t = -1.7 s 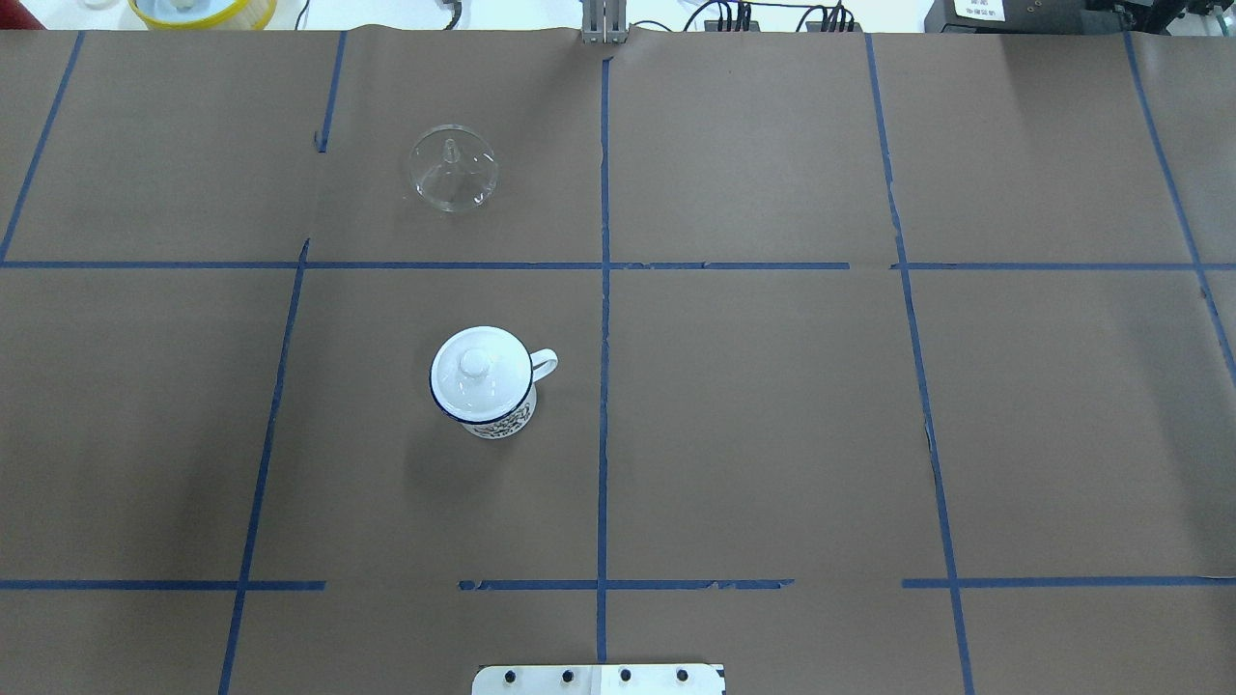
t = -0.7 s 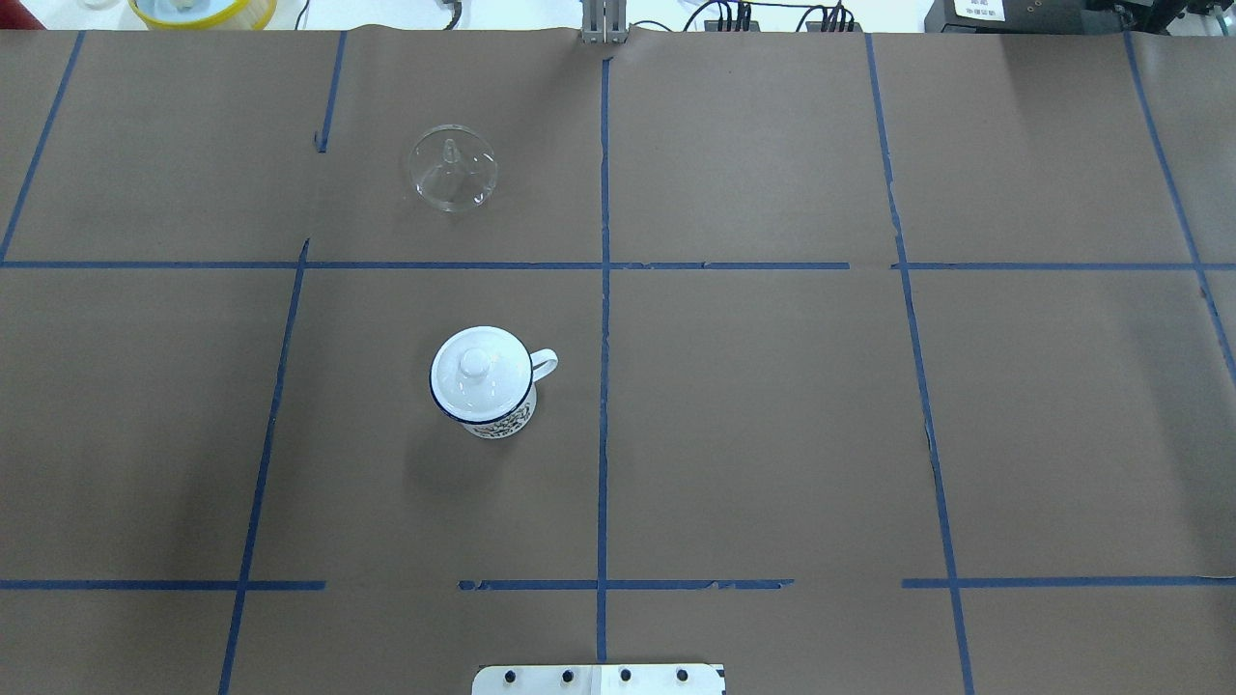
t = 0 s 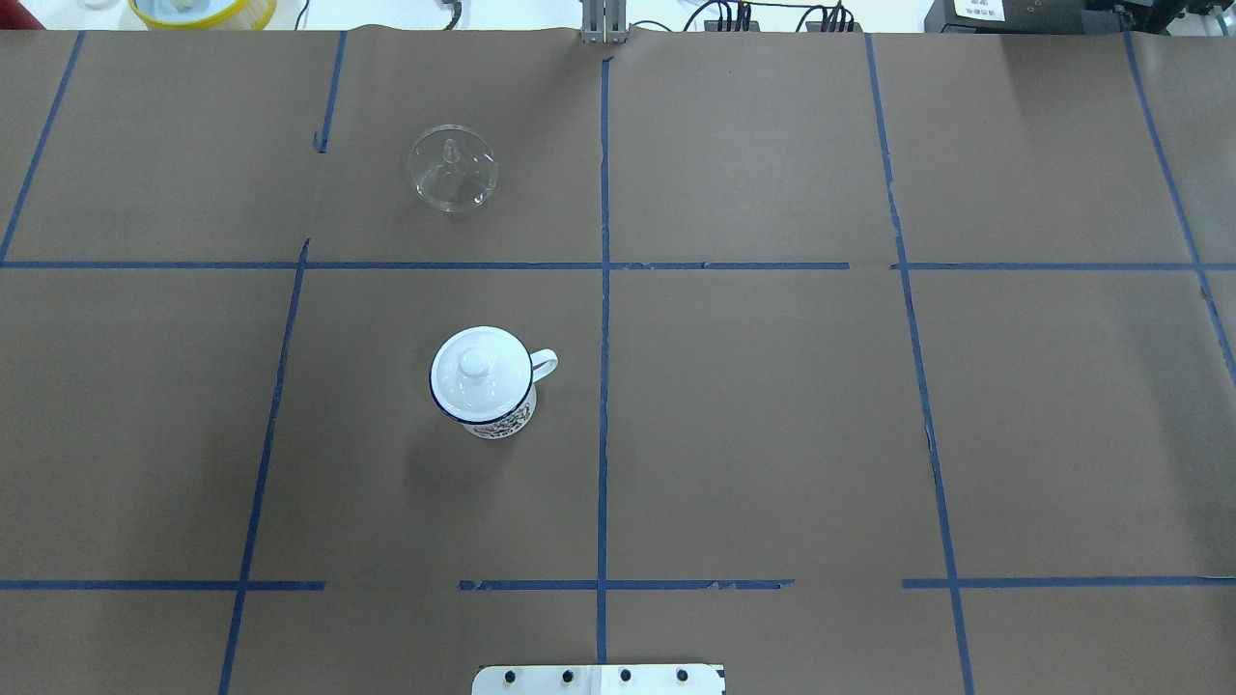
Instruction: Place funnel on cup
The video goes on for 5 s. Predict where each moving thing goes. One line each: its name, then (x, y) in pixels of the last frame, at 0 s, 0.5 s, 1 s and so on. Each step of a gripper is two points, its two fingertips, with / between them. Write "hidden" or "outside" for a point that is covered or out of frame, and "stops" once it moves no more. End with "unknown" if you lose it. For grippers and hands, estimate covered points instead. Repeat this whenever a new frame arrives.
white round lid with knob: (481, 373) (481, 373) (481, 373) (481, 373) (481, 373) (481, 373) (481, 373) (478, 373) (476, 364) (454, 328) (356, 294)
robot's left gripper: outside (120, 246)/(202, 233) (337, 319)/(420, 299) (409, 367)/(488, 347) (433, 384)/(503, 368) (452, 382)/(499, 372) (449, 376)/(496, 366) (456, 373)/(491, 366) (461, 370)/(491, 364) (439, 326)/(471, 318) (328, 284)/(361, 276)

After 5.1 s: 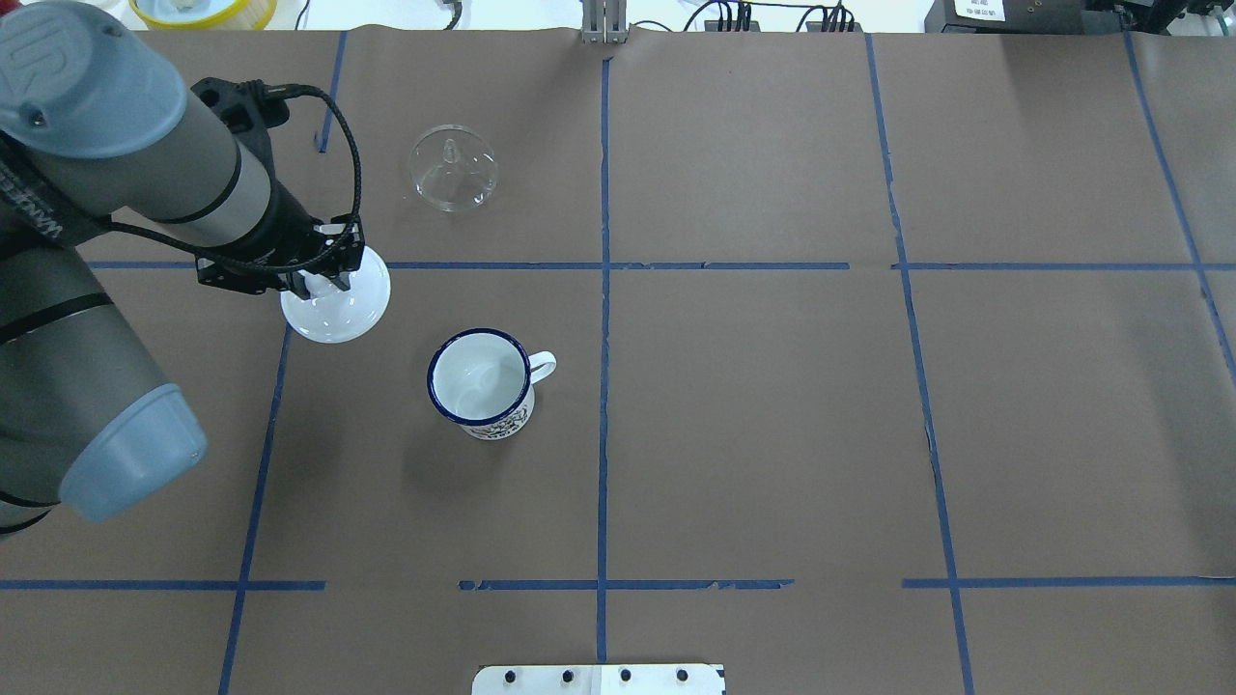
white round lid with knob: (336, 293) (337, 335) (339, 376) (340, 413) stops
robot's left gripper: (312, 292)/(344, 284) (297, 340)/(326, 333) (323, 392)/(351, 385) (316, 412)/(357, 402) (278, 355)/(351, 331) (305, 278)/(366, 236) (381, 208)/(414, 141) (418, 145)/(419, 71) (440, 145)/(433, 72) (445, 156)/(438, 85) (438, 131)/(432, 85)

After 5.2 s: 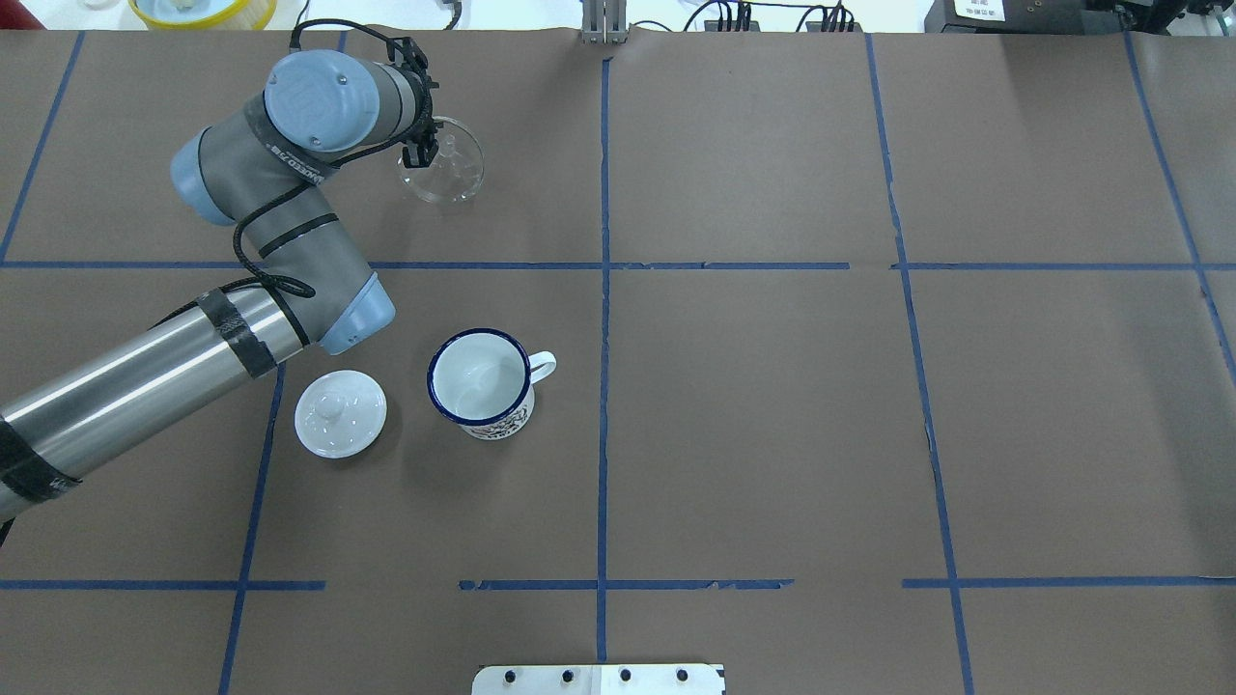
clear glass funnel: (440, 160) (440, 159) (433, 153) (429, 155) (424, 157) (417, 209) (417, 307) (442, 350) (465, 359) (481, 370) (480, 373)
robot's left gripper: (436, 125)/(432, 89) (431, 130)/(427, 95) (430, 125)/(428, 102) (434, 105)/(434, 103) (438, 91)/(438, 88) (433, 169)/(435, 166) (443, 265)/(445, 263) (480, 313)/(482, 311) (505, 332)/(507, 330) (522, 361)/(524, 360) (520, 356)/(522, 355)

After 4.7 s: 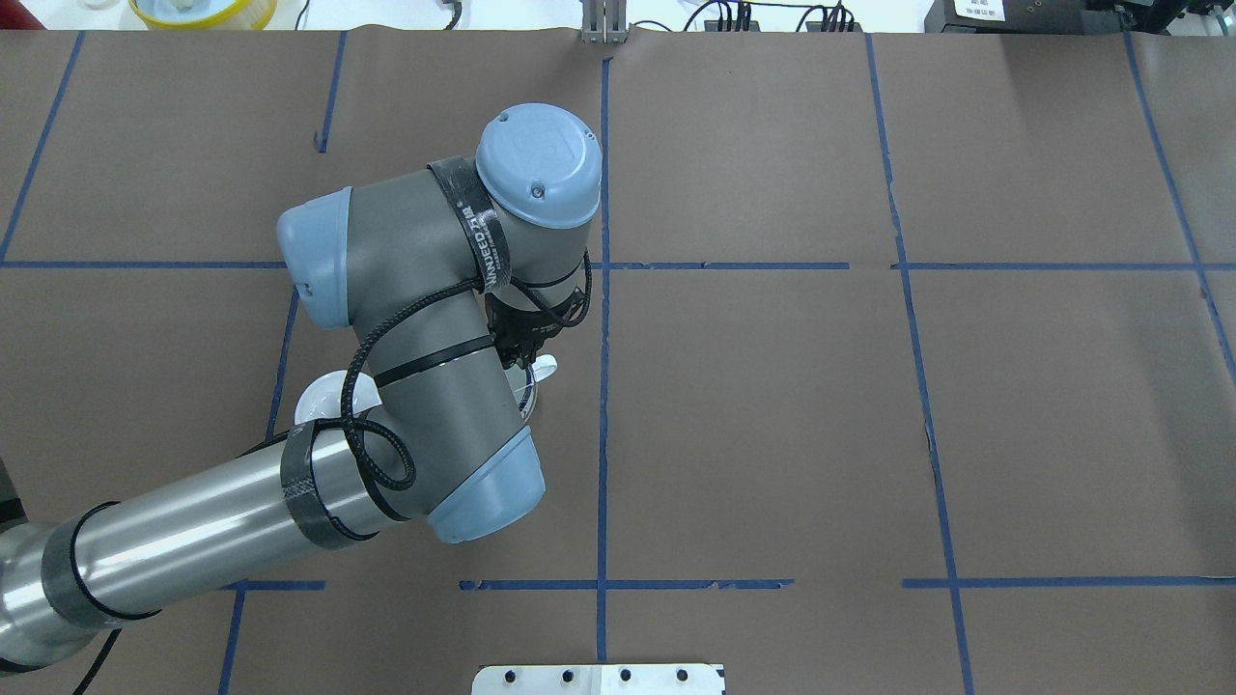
robot's left gripper: (522, 361)/(524, 359) (519, 355)/(521, 354) (516, 350)/(519, 349) (511, 351)/(523, 345) (476, 342)/(544, 312) (397, 270)/(482, 242) (221, 161)/(315, 149) outside/(9, 93) outside outside outside

